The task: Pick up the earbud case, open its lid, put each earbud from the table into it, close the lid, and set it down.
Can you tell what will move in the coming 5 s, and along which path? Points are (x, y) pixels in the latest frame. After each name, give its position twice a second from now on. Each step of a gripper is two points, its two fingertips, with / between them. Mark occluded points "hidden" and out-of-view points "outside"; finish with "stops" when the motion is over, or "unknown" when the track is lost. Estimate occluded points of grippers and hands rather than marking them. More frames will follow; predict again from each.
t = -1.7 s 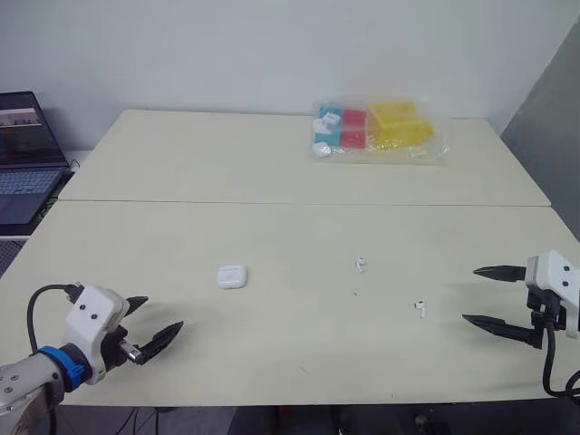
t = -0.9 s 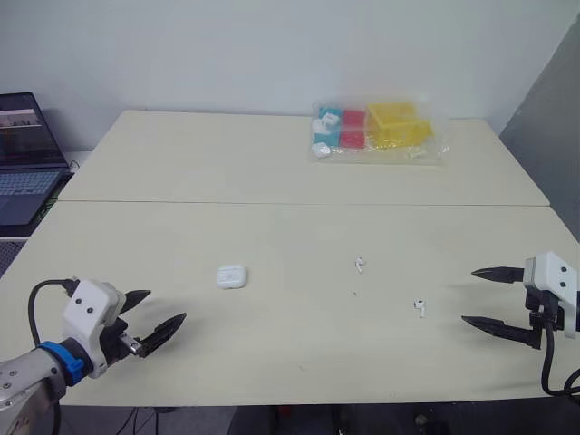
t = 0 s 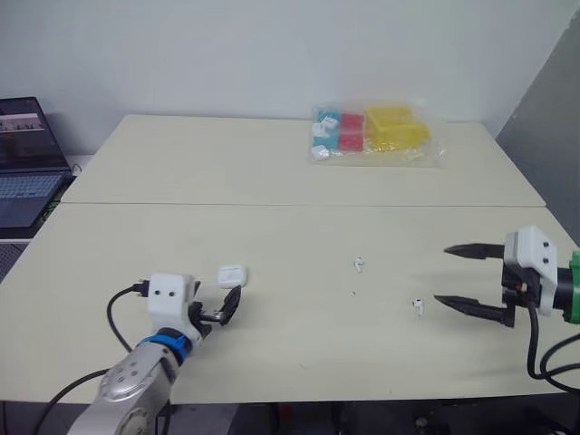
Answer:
white earbud case: (232, 276) (232, 276) (232, 276) (237, 279) (290, 278) (323, 276) (324, 276) (324, 276) (328, 273) (333, 268) (339, 263)
left gripper: (200, 281)/(240, 285) (208, 276)/(247, 280) (216, 272)/(254, 274) (225, 272)/(252, 281) (287, 264)/(301, 291) (325, 258)/(331, 295) (326, 258)/(331, 295) (327, 258)/(331, 295) (328, 255)/(333, 294) (329, 250)/(336, 291) (330, 246)/(339, 288)
right gripper: (443, 250)/(433, 296) (428, 243)/(420, 291) (413, 237)/(407, 285) (410, 240)/(406, 289) (378, 254)/(366, 288) (351, 266)/(337, 288) (340, 272)/(330, 288) (329, 278)/(323, 289) (329, 276)/(325, 286) (336, 267)/(333, 280) (342, 258)/(341, 274)

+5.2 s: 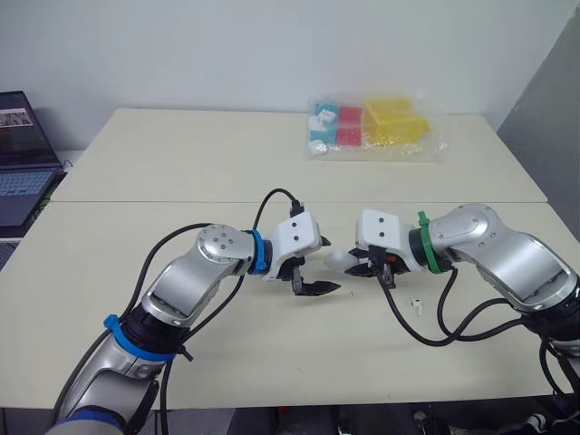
white earbud case: (341, 261) (340, 263) (340, 265) (334, 263) (329, 262) (324, 261) (324, 259) (306, 247) (306, 247) (306, 247) (303, 254)
left gripper: (331, 244)/(341, 286) (333, 250)/(342, 280) (335, 256)/(343, 273) (330, 257)/(337, 272) (325, 258)/(332, 271) (320, 264)/(327, 276) (320, 263)/(328, 275) (302, 253)/(311, 265) (301, 251)/(310, 262) (301, 251)/(310, 262) (298, 259)/(307, 269)
right gripper: (345, 255)/(344, 272) (345, 256)/(344, 273) (344, 256)/(343, 275) (340, 245)/(338, 271) (335, 234)/(332, 268) (333, 220)/(329, 260) (360, 208)/(354, 248) (430, 266)/(404, 285) (424, 292)/(402, 299) (417, 297)/(403, 300) (412, 292)/(407, 301)

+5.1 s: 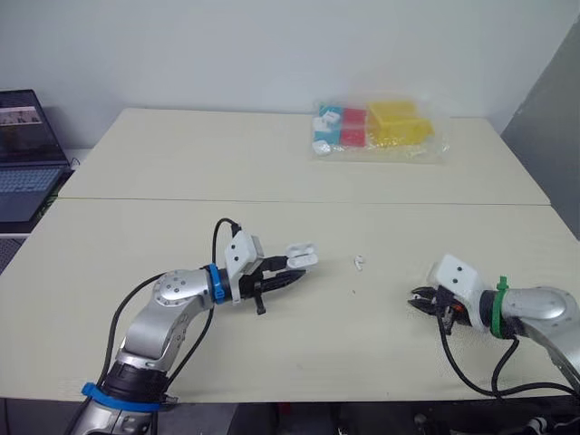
white earbud case: (302, 256) (296, 263) (295, 263) (298, 264) (298, 265) (300, 262) (304, 246) (309, 232) (309, 227) stops
white earbud: (418, 297) (439, 311) (442, 314) (442, 312) (442, 312) (440, 308) (352, 220) (327, 201) (319, 217) (318, 219) (317, 221)
left gripper: (297, 260)/(306, 271) (292, 267)/(301, 279) (291, 267)/(300, 278) (293, 268)/(302, 279) (294, 268)/(303, 280) (295, 266)/(304, 276) (301, 250)/(311, 260) (306, 237)/(316, 246) (306, 232)/(317, 240) stops
right gripper: (411, 291)/(408, 301) (428, 306)/(431, 318) (420, 297)/(428, 328) (430, 293)/(432, 321) (434, 293)/(435, 320) (433, 303)/(433, 314) (346, 212)/(342, 225) (325, 193)/(317, 205) (319, 208)/(312, 218) (318, 211)/(311, 221) (322, 213)/(315, 227)

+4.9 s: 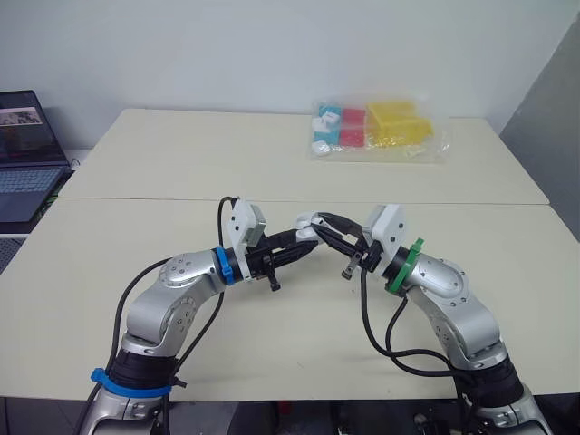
white earbud case: (311, 227) (309, 224) (300, 224) (295, 225) (292, 228) (290, 236) (289, 242) (290, 243) (293, 245) (298, 244) (301, 238)
white earbud: (317, 221) (316, 223) (308, 223) (303, 224) (300, 227) (298, 235) (297, 241) (298, 243) (301, 244) (306, 243) (310, 237)
white earbud: hidden (360, 265) hidden hidden (379, 267) (412, 298) (427, 315) (426, 314) (428, 314) (419, 303) (396, 278)
left gripper: (307, 232)/(318, 241) (306, 229)/(316, 238) (297, 228)/(307, 237) (292, 229)/(302, 237) (289, 232)/(299, 240) (287, 240)/(297, 249) (286, 247)/(296, 256) (287, 248)/(297, 257) (291, 249)/(301, 258) (296, 248)/(306, 256) (299, 241)/(309, 250)
right gripper: (317, 213)/(311, 224) (344, 214)/(330, 239) (359, 240)/(341, 258) (357, 252)/(346, 260) (368, 259)/(361, 267) (403, 293)/(404, 304) (417, 310)/(422, 323) (420, 300)/(424, 320) (423, 298)/(426, 320) (413, 291)/(414, 311) (391, 270)/(391, 285)

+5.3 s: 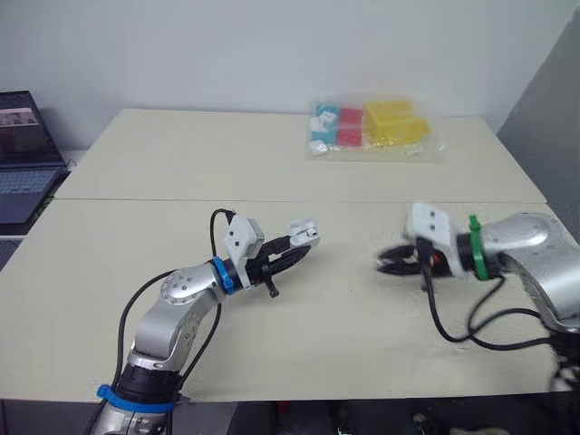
white earbud case: (304, 234) (318, 220) (319, 220) (318, 220) (317, 220) (317, 222) (324, 236) (329, 247) (331, 253) (326, 247) (329, 264)
white earbud: (312, 233) hidden hidden hidden hidden (325, 223) (332, 236) hidden hidden hidden hidden
white earbud: (382, 264) (321, 208) (312, 204) (311, 213) (310, 219) (311, 224) (318, 239) hidden hidden hidden hidden
left gripper: (301, 237)/(311, 246) (315, 223)/(326, 232) (316, 223)/(327, 232) (316, 223)/(327, 233) (314, 224)/(325, 233) (314, 226)/(324, 236) (320, 239)/(329, 250) (325, 249)/(334, 261) (327, 252)/(336, 264) (324, 248)/(332, 257) (330, 262)/(335, 268)
right gripper: (378, 257)/(377, 269) (320, 201)/(313, 214) (312, 197)/(304, 208) (311, 206)/(304, 217) (311, 210)/(301, 224) (332, 191)/(320, 211) (338, 199)/(332, 211) (331, 222)/(330, 226) (329, 236)/(328, 240) (359, 240)/(358, 243) (373, 268)/(372, 272)

